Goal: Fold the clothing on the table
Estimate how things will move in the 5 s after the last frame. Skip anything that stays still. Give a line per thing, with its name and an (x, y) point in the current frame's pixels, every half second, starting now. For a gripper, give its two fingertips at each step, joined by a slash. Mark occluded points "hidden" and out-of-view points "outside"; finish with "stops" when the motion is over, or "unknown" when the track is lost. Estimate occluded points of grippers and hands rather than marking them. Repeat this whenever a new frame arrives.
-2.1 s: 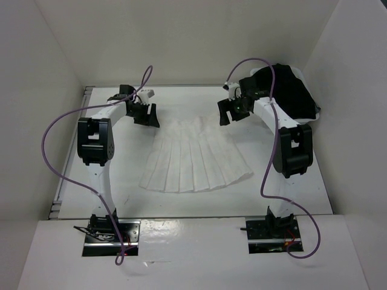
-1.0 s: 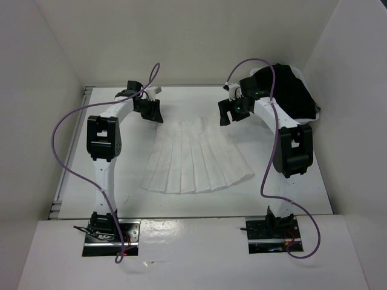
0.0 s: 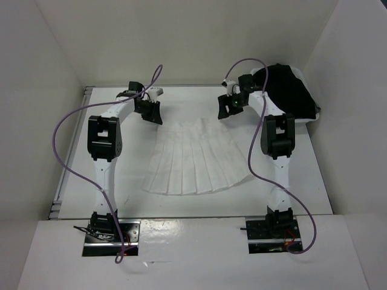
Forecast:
white pleated skirt: (195, 159) (196, 159) (197, 159) (196, 155) (195, 144) (196, 132) (198, 143) (200, 155) (203, 162) (204, 160) (199, 144)
robot's left gripper: (161, 123)/(163, 124) (162, 124)/(164, 124) (163, 123)/(165, 124) (165, 120)/(165, 120) (166, 99)/(166, 99) (165, 92)/(165, 92) (166, 101)/(167, 101) (172, 116)/(173, 117) (166, 132)/(167, 132) (164, 130)/(165, 130) (163, 106)/(164, 106)
robot's right gripper: (218, 119)/(227, 115) (218, 120)/(222, 118) (218, 119)/(220, 118) (219, 117)/(219, 117) (222, 104)/(222, 104) (224, 91)/(224, 91) (222, 104)/(222, 104) (222, 115)/(222, 115) (223, 120)/(223, 120) (224, 117)/(224, 117) (227, 102)/(227, 102)

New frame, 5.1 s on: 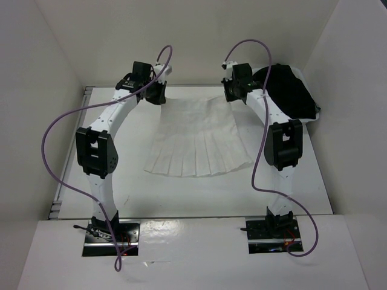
white pleated skirt: (197, 139) (199, 140) (201, 144) (202, 152) (202, 149) (200, 143) (198, 137) (197, 132) stops
robot's left gripper: (164, 101)/(165, 101) (160, 105)/(161, 106) (159, 120)/(160, 121) (162, 140)/(163, 140) (156, 115)/(157, 116) (152, 95)/(153, 96) (160, 127)/(161, 128) (160, 131)/(170, 141) (143, 130)/(158, 140) (107, 141)/(126, 144) (89, 146)/(110, 146)
robot's right gripper: (227, 96)/(227, 96) (229, 88)/(229, 88) (231, 110)/(231, 110) (232, 125)/(232, 125) (227, 99)/(227, 99) (223, 73)/(223, 73) (226, 120)/(226, 120) (229, 121)/(231, 118) (227, 140)/(237, 126) (205, 138)/(218, 126) (185, 134)/(200, 124)

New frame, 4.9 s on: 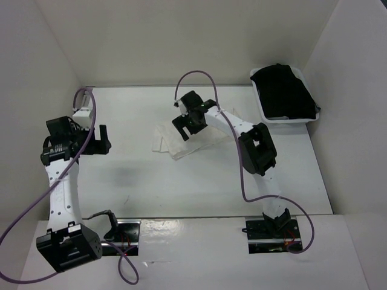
white pleated skirt: (196, 134) (196, 134) (196, 134) (194, 136) (186, 150) stops
robot's left gripper: (90, 144)/(111, 145) (87, 146)/(109, 146) (88, 147)/(109, 147) (88, 147)/(109, 147) (88, 146)/(109, 147) (113, 145)/(130, 149) (129, 144)/(141, 148) (139, 145)/(148, 148) (143, 145)/(150, 148) (146, 152)/(147, 152) (146, 153)/(146, 153)
robot's right gripper: (185, 139)/(199, 129) (188, 125)/(204, 117) (200, 128)/(216, 122) (197, 133)/(213, 127) (188, 148)/(203, 140) (179, 132)/(194, 122) (213, 128)/(228, 117) (230, 132)/(246, 123) (234, 131)/(250, 123) (234, 133)/(249, 125) (234, 138)/(247, 133)

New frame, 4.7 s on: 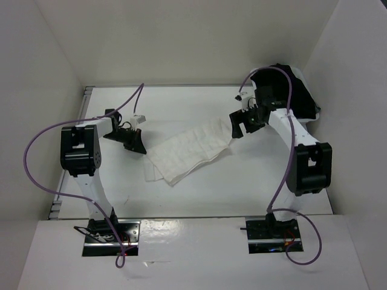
white pleated skirt: (187, 152) (187, 152) (187, 152) (187, 152) (187, 152) (186, 153) (187, 153) (187, 153) (185, 151) (183, 149) (181, 148)
robot's left gripper: (146, 153)/(146, 153) (146, 153)/(146, 153) (145, 153)/(145, 153) (145, 153)/(145, 153) (145, 154)/(145, 154) (145, 154)/(145, 154) (145, 154)/(145, 154) (145, 154)/(145, 154) (150, 155)/(150, 155) (154, 146)/(154, 146) (155, 146)/(155, 146)
robot's right gripper: (233, 136)/(248, 130) (232, 133)/(244, 128) (228, 131)/(237, 126) (217, 137)/(224, 131) (218, 137)/(223, 133) (222, 136)/(225, 134) (221, 137)/(224, 134) (220, 139)/(220, 139) (220, 127)/(220, 127) (202, 118)/(202, 118) (180, 134)/(180, 134)

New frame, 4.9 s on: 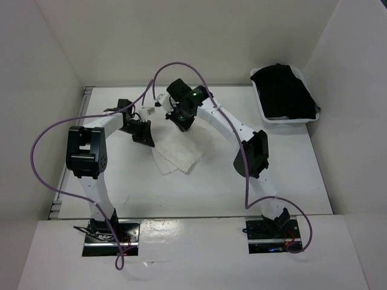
robot's left gripper: (155, 146)/(155, 146) (155, 146)/(155, 146) (156, 145)/(156, 145) (153, 144)/(155, 144) (99, 124)/(118, 127) (101, 147)/(120, 147) (145, 125)/(154, 128) (169, 144)/(173, 145) (168, 159)/(172, 157) (128, 91)/(143, 102) (87, 151)/(108, 149)
robot's right gripper: (182, 131)/(182, 131) (174, 144)/(174, 144) (165, 150)/(168, 144) (156, 155)/(162, 143) (225, 120)/(241, 108) (281, 143)/(303, 145) (286, 141)/(308, 144) (293, 142)/(315, 147) stops

